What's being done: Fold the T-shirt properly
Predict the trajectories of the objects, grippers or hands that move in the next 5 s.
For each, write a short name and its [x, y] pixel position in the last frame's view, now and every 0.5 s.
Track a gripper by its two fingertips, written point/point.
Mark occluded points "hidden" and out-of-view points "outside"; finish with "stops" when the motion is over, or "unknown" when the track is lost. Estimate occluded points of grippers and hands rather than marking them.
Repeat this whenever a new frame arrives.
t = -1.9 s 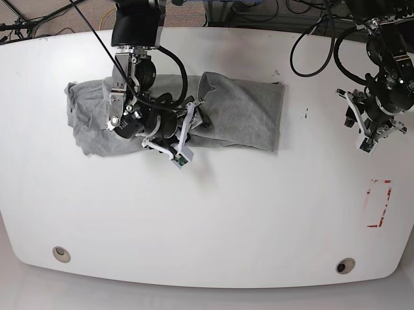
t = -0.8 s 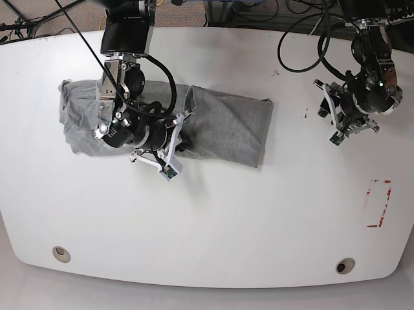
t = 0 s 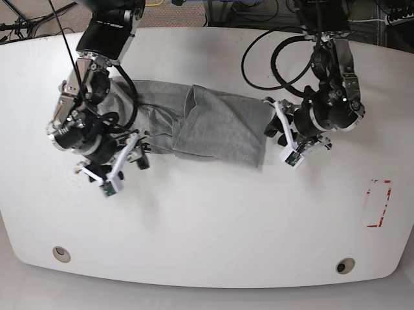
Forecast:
grey T-shirt with black lettering: [165, 123] [165, 123] [166, 122] [168, 122] [172, 121] [171, 123] [154, 130] [153, 143] [156, 143] stops
robot's left gripper: [278, 147]/[267, 140] [265, 151]/[262, 150] [268, 139]/[267, 139] [276, 139]/[275, 139] [279, 139]/[278, 139] [280, 139]/[278, 139] [250, 142]/[249, 141] [214, 144]/[212, 143] [206, 141]/[205, 141] stops
robot's right gripper: [152, 167]/[131, 177] [75, 154]/[54, 152] [57, 136]/[45, 128] [66, 131]/[54, 118] [91, 133]/[77, 123] [94, 120]/[91, 119] [80, 140]/[77, 140] [114, 158]/[111, 159] [150, 160]/[146, 162] [180, 150]/[176, 154] [188, 134]/[167, 157]

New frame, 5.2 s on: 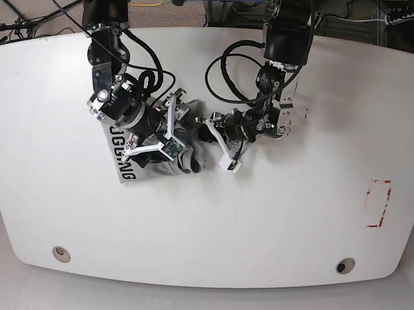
grey T-shirt with black lettering: [158, 142] [158, 138] [160, 135] [160, 134] [160, 134] [161, 139] [162, 146] [179, 146] [201, 151] [210, 151] [211, 151]
robot's left gripper: [206, 142]/[205, 142] [209, 146]/[199, 144] [250, 170]/[232, 166] [242, 180]/[224, 170] [174, 150]/[173, 149] [183, 122]/[182, 121] [194, 156]/[192, 155] [210, 178]/[209, 177] [211, 193]/[210, 192] [215, 217]/[211, 213] [229, 193]/[203, 180]
robot's right gripper: [189, 135]/[167, 158] [186, 141]/[163, 162] [171, 143]/[147, 162] [136, 164]/[115, 178] [120, 180]/[117, 182] [121, 170]/[117, 171] [123, 151]/[120, 153] [135, 132]/[132, 133] [176, 119]/[172, 120] [164, 128]/[161, 130] [97, 150]/[93, 151]

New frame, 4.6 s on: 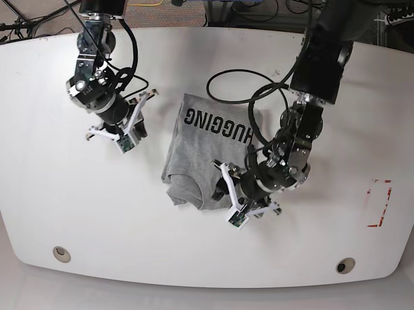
grey T-shirt with black lettering: [211, 151] [211, 151] [242, 150] [281, 149] [344, 139] [395, 124] [404, 119] [404, 116] [404, 112] stops
robot's left gripper: [224, 216]/[213, 207] [226, 187]/[201, 174] [223, 168]/[200, 155] [279, 164]/[257, 151] [358, 149]/[337, 137] [409, 133]/[390, 122] outside/[401, 116] [385, 171]/[362, 156] [330, 126]/[304, 111] [304, 33]/[278, 21] outside
robot's right gripper: [150, 133]/[147, 135] [88, 149]/[84, 150] [86, 145]/[82, 146] [86, 145]/[82, 146] [83, 145]/[79, 146] [83, 145]/[80, 146] [98, 146]/[95, 147] [100, 149]/[96, 150] [81, 106]/[77, 107] [86, 50]/[83, 51] [102, 5]/[98, 5]

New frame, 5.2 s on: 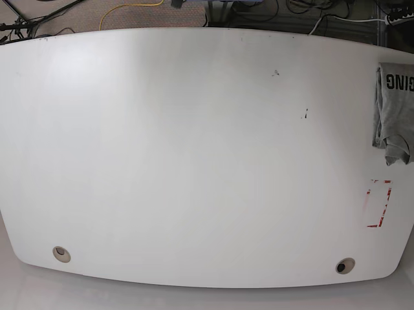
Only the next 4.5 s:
robot's left gripper: outside outside outside [293, 5]/[273, 1] [298, 8]/[278, 5] [296, 8]/[276, 5] [293, 7]/[273, 5] [293, 9]/[273, 6] [293, 14]/[273, 12] [293, 13]/[273, 11]

